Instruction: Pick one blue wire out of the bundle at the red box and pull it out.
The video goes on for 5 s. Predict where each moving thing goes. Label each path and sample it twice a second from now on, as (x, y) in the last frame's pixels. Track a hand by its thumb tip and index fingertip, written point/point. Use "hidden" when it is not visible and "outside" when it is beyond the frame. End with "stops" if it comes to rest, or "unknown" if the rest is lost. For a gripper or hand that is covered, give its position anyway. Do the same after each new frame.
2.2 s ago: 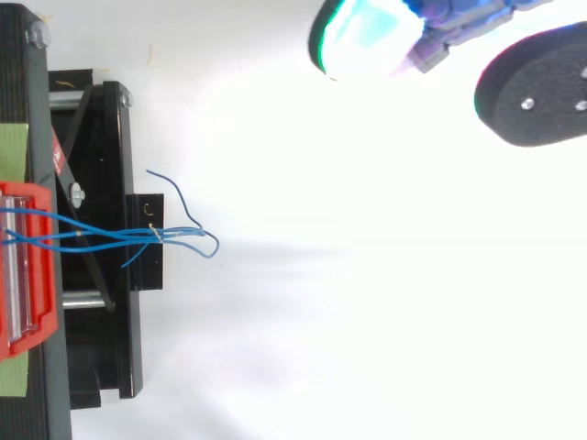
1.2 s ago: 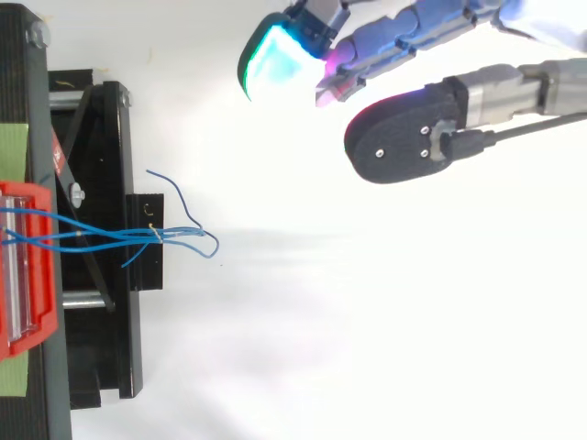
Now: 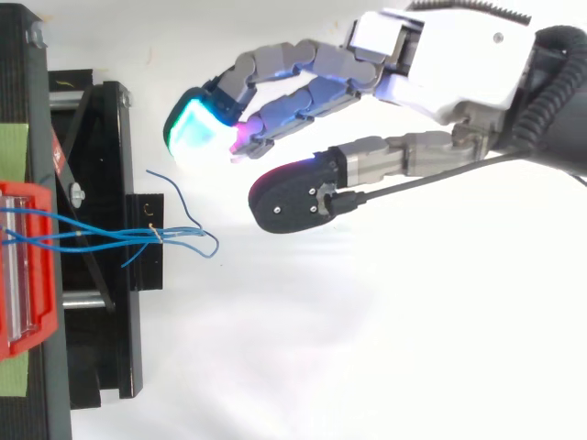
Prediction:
robot hand: (249, 191)/(191, 163) (234, 200)/(191, 176) (196, 234)/(156, 207) (176, 249)/(138, 222) (170, 258)/(135, 231) (169, 267)/(136, 243) (168, 257)/(138, 245) (168, 240)/(140, 237) (167, 238)/(143, 236) (169, 243)/(142, 237) (165, 257)/(141, 250)

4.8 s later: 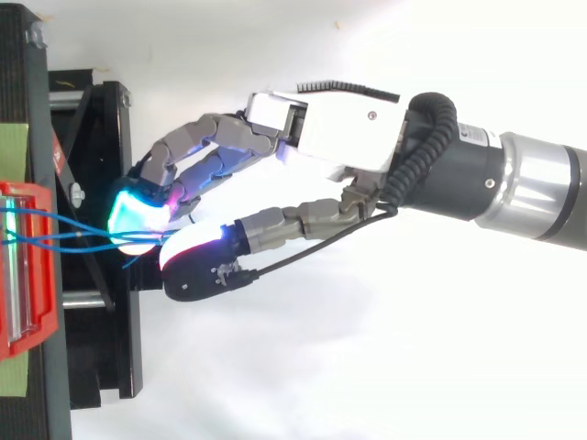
blue wire bundle: (111, 234) (113, 236) (117, 243) (130, 244) (144, 231) (142, 228) (150, 227) (159, 227) (167, 229) (172, 236) (176, 239)
robot hand: (165, 259)/(137, 247) (164, 253)/(147, 255) (167, 264)/(149, 266) (190, 263)/(174, 264) (214, 248)/(199, 250) (212, 248)/(196, 249) (214, 249)/(195, 248) (229, 251)/(211, 247) (244, 259)/(223, 249) (251, 268)/(231, 257) (251, 273)/(232, 262)

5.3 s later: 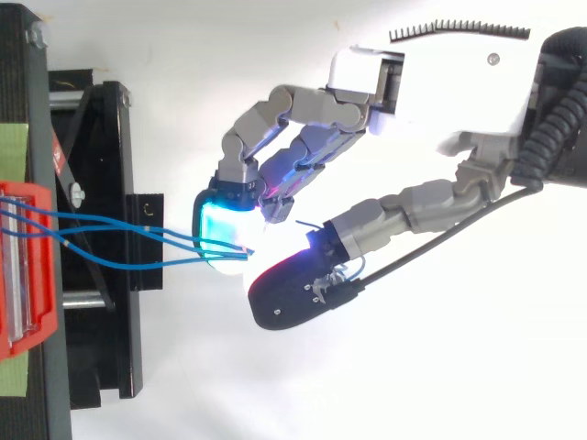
blue wire bundle: (178, 241) (179, 247) (181, 253) (192, 249) (195, 250) (200, 254) (203, 254) (206, 255) (207, 257) stops
robot hand: (251, 277)/(232, 264) (255, 280)/(237, 269) (258, 282)/(242, 274) (293, 298)/(265, 276) (288, 287)/(272, 278) (296, 291)/(280, 282) (304, 293)/(287, 282) (309, 292)/(292, 283) (321, 304)/(293, 284) (307, 289)/(292, 284) (309, 285)/(300, 288)

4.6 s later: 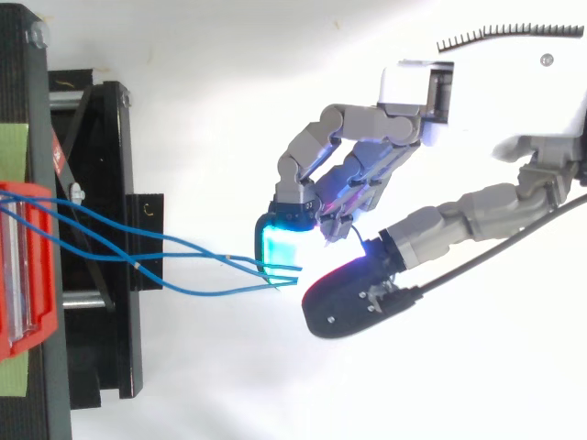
blue wire bundle: (206, 257) (211, 257) (216, 258) (219, 262) (221, 267) (221, 269) (220, 271) (222, 277) stops
robot hand: (302, 284)/(292, 284) (311, 285)/(302, 288) (319, 286)/(312, 293) (335, 299)/(321, 299) (353, 317)/(327, 306) (353, 317)/(328, 307) (352, 316)/(328, 308) (358, 320)/(327, 311) (355, 319)/(329, 313) (351, 318)/(332, 314) (348, 316)/(333, 314)

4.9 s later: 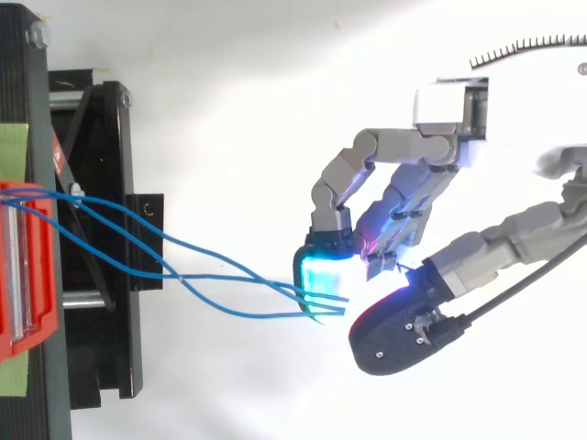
blue wire bundle: (225, 274) (224, 274) (223, 275) (224, 277) (224, 279) (225, 282) (227, 288) (230, 293) (229, 294) stops
robot hand: (349, 317)/(334, 315) (346, 310)/(330, 310) (345, 305)/(327, 306) (348, 313)/(325, 308) (351, 322)/(323, 310) (354, 330)/(323, 314) (356, 337)/(331, 323) (358, 345)/(339, 333) (344, 329)/(338, 335) (344, 332)/(336, 338) (357, 350)/(335, 342)

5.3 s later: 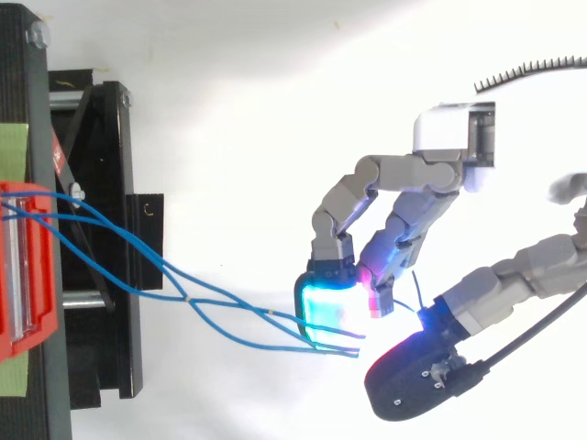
blue wire bundle: (229, 301) (228, 302) (227, 307) (227, 307) (229, 322) (230, 335) (230, 340) (230, 346) (230, 351) (231, 357) (231, 367)
robot hand: (364, 361)/(334, 345) (363, 359)/(333, 345) (359, 357)/(334, 346) (350, 359)/(333, 355) (362, 387)/(337, 373) (372, 410)/(340, 389) (372, 418)/(336, 395) (372, 425)/(333, 402) (378, 434)/(331, 409) (400, 438)/(334, 418) (417, 438)/(335, 428)

